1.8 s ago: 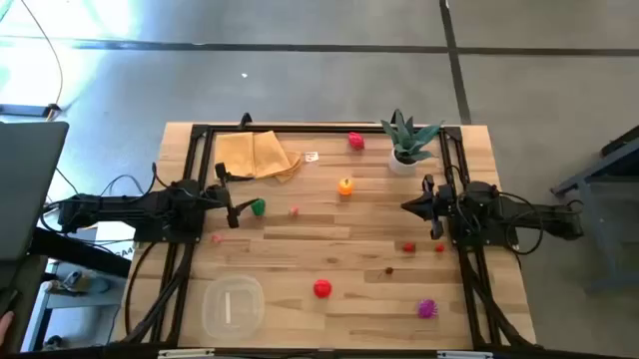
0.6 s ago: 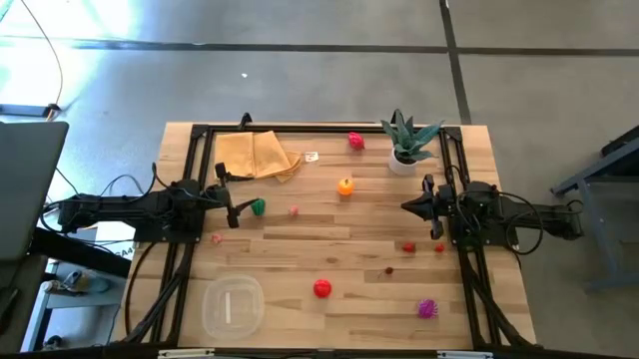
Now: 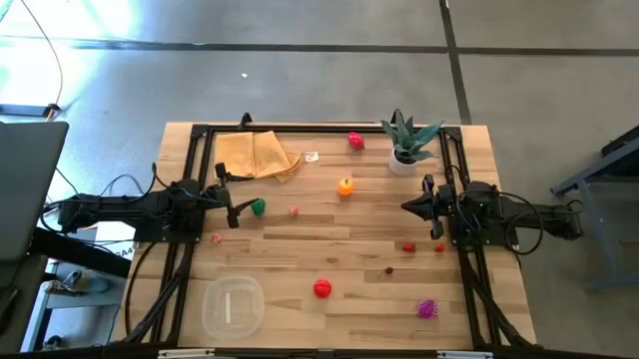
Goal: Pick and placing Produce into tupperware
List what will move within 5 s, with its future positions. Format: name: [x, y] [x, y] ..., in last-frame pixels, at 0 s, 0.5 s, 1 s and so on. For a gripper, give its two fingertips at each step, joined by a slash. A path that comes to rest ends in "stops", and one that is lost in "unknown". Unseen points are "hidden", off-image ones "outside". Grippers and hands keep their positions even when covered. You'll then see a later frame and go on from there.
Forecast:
robot's left gripper: [256, 181]/[260, 199] [256, 181]/[260, 199] [256, 180]/[260, 199] [255, 179]/[260, 198] [255, 179]/[260, 198] [255, 179]/[260, 198] [248, 185]/[246, 208] [251, 175]/[251, 197] [264, 205]/[253, 226] [253, 212]/[245, 233] [223, 254]/[218, 273]
robot's right gripper: [402, 206]/[402, 206] [402, 206]/[402, 206] [403, 204]/[403, 204] [406, 199]/[406, 199] [411, 196]/[411, 196] [411, 196]/[411, 196] [412, 195]/[412, 195] [412, 195]/[412, 195] [412, 200]/[412, 200] [388, 208]/[388, 208] [384, 221]/[384, 221]

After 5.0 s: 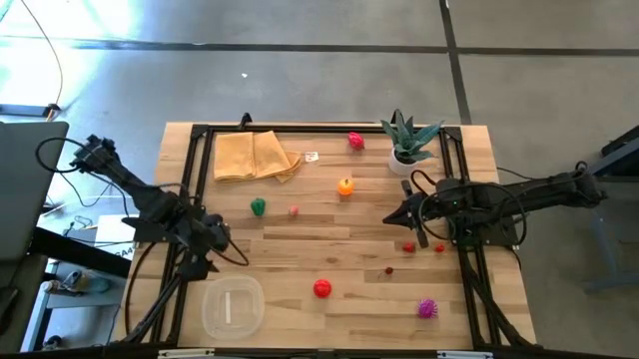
clear plastic container: [233, 307] [233, 307] [233, 307] [235, 303] [248, 268] [254, 258] [257, 252] [259, 251] [266, 247] [279, 242] [297, 239]
robot's left gripper: [223, 254]/[218, 273] [216, 277]/[213, 297] [226, 267]/[223, 287] [241, 255]/[236, 274] [275, 241]/[269, 258] [304, 233]/[296, 251] [293, 227]/[284, 244] [275, 232]/[266, 248] [293, 241]/[283, 257] [312, 242]/[302, 258] [322, 236]/[312, 251]

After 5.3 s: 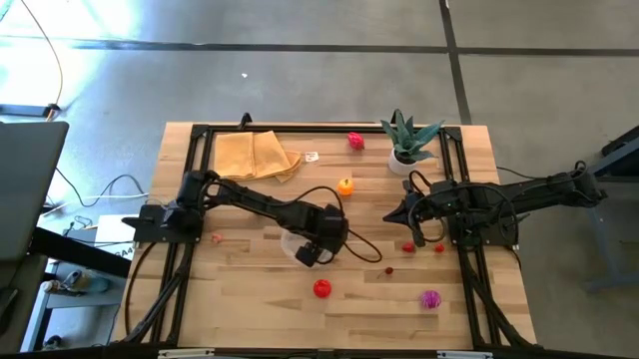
clear plastic container: [309, 236] [326, 232] [329, 224] stops
robot's left gripper: [334, 232]/[324, 248] [338, 213]/[334, 231] [333, 202]/[333, 220] [330, 195]/[331, 213] [332, 200]/[329, 219] [297, 184]/[295, 204] [270, 196]/[269, 215] [255, 192]/[257, 212] [257, 203]/[255, 223] [249, 190]/[256, 209] [243, 180]/[254, 197]
robot's right gripper: [384, 219]/[384, 219] [384, 219]/[384, 219] [384, 219]/[384, 219] [384, 219]/[384, 219] [384, 220]/[384, 220] [386, 220]/[386, 220] [388, 218]/[388, 218] [405, 204]/[405, 204] stops

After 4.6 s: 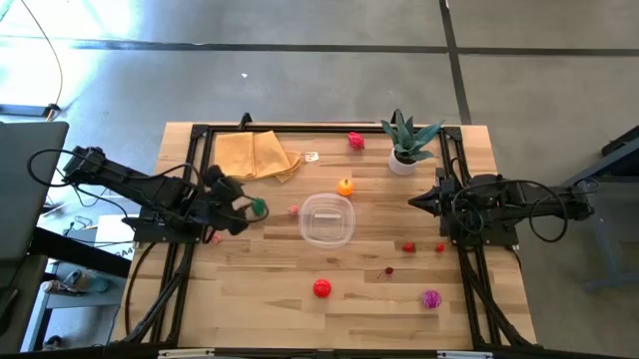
robot's left gripper: [243, 184]/[253, 202] [244, 182]/[255, 198] [264, 167]/[278, 179] [272, 180]/[287, 186] [247, 189]/[266, 192] [252, 196]/[271, 200] [257, 198]/[275, 200] [255, 193]/[273, 197] [258, 189]/[276, 194] [260, 189]/[277, 195] [252, 196]/[270, 201]

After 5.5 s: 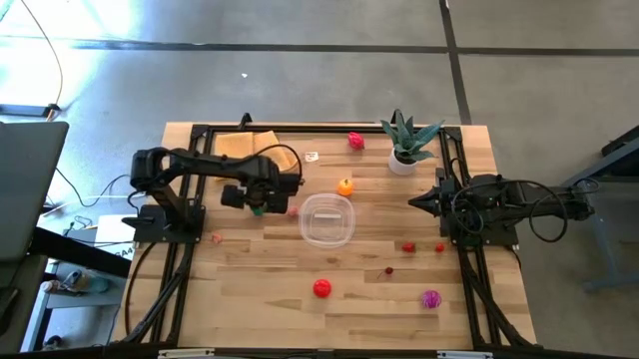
robot's left gripper: [244, 209]/[263, 212] [252, 207]/[269, 209] [257, 205]/[274, 207] [258, 201]/[274, 205] [261, 200]/[277, 204] [263, 200]/[279, 205] [260, 201]/[276, 208] stops

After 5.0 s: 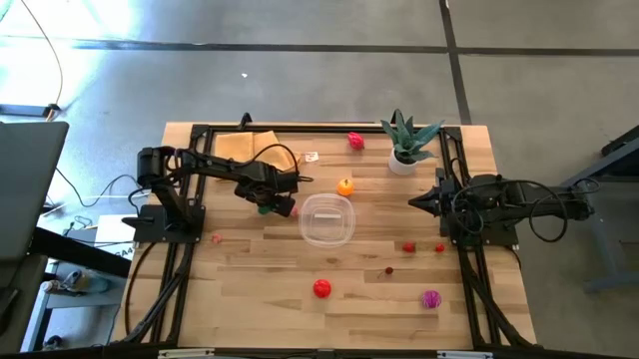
green toy pepper: [264, 205] [263, 204] [269, 201] hidden hidden hidden hidden [318, 219] stops
robot's left gripper: [262, 202]/[272, 207] [261, 201]/[272, 206] [283, 196]/[294, 203] [310, 197]/[319, 206] [322, 206]/[330, 215] [322, 211]/[329, 221] [320, 212]/[327, 222] [316, 210]/[324, 224] [318, 209]/[326, 225] [305, 200]/[310, 214] [284, 196]/[289, 206]

